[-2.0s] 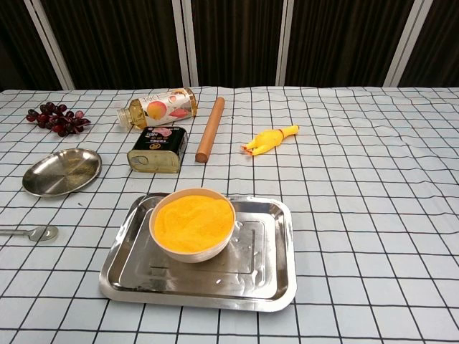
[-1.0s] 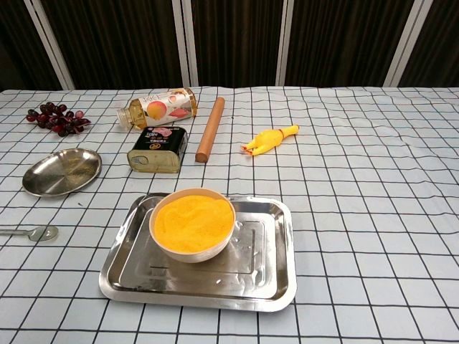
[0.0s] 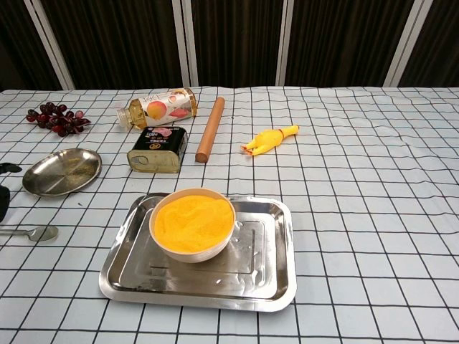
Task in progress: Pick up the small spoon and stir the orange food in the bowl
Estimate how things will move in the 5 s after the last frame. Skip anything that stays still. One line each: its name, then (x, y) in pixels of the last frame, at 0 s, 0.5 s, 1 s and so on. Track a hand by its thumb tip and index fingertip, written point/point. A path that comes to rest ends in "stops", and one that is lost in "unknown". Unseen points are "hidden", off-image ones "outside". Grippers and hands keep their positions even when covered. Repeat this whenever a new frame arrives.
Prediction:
small clear plastic spoon: (29, 233) (29, 232) (25, 234) (34, 213) (80, 195) (159, 188) (174, 210) stops
left robot hand: (0, 233)/(0, 221) (1, 235)/(7, 225) (3, 236)/(6, 226) (14, 215)/(17, 205) (61, 195)/(63, 186) (136, 188)/(138, 178) (146, 206)/(150, 195) (144, 206)/(171, 149) (121, 191)/(130, 161) (124, 196)/(129, 180) (128, 203)/(135, 190)

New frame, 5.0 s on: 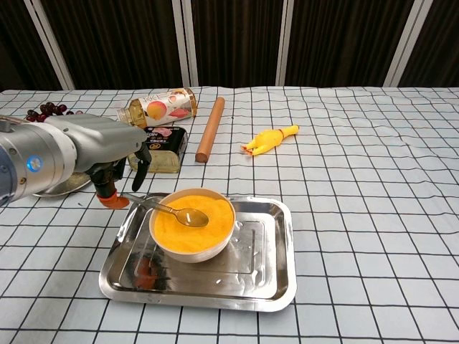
small clear plastic spoon: (171, 211) (171, 211) (171, 211) (170, 210) (166, 206) (161, 196) (163, 188) (170, 180) (181, 173) (188, 174) (201, 189)
left robot hand: (128, 203)/(135, 190) (136, 205)/(142, 195) (138, 204)/(144, 195) (140, 206)/(144, 197) (139, 201)/(141, 193) (135, 186)/(138, 179) (137, 176)/(141, 169) (147, 159)/(152, 151) (167, 149)/(173, 142) (179, 150)/(186, 144) (193, 164)/(201, 157)

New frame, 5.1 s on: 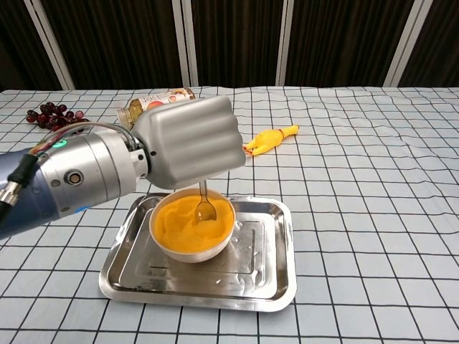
small clear plastic spoon: (204, 192) (191, 185) (177, 175) (188, 187) (194, 187) (190, 186) (187, 197) (171, 181) (196, 186) (199, 201) (180, 186)
left robot hand: (196, 168)/(204, 161) (184, 158)/(192, 151) (170, 151)/(178, 144) (181, 162)/(189, 155) (186, 159)/(194, 151) (181, 156)/(190, 149) (179, 168)/(188, 161) (163, 156)/(171, 148) (186, 154)/(194, 147) (190, 172)/(198, 164) (170, 159)/(178, 152)

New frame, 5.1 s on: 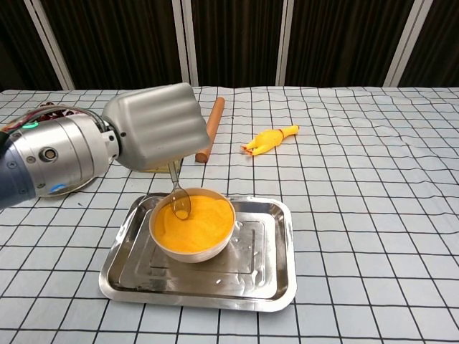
small clear plastic spoon: (176, 183) (172, 168) (182, 188) (191, 193) (194, 191) (185, 180) (189, 175) (194, 176) (186, 169) (144, 149) (67, 136)
left robot hand: (166, 156)/(174, 149) (161, 141)/(170, 134) (173, 163)/(181, 156) (181, 167)/(190, 160) (183, 163)/(191, 156) (175, 153)/(183, 146) (182, 154)/(191, 147) (188, 158)/(196, 151) (178, 149)/(187, 141) (127, 129)/(134, 121) (43, 124)/(46, 116)

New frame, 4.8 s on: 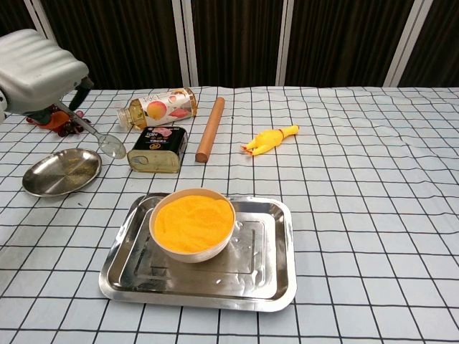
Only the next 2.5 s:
small clear plastic spoon: (93, 132) (40, 144) (33, 162) (36, 170) (39, 178) (39, 178)
left robot hand: (69, 117)/(72, 109) (15, 136)/(18, 128) (12, 158)/(14, 151) (16, 165)/(19, 154) (19, 163)/(27, 142) outside

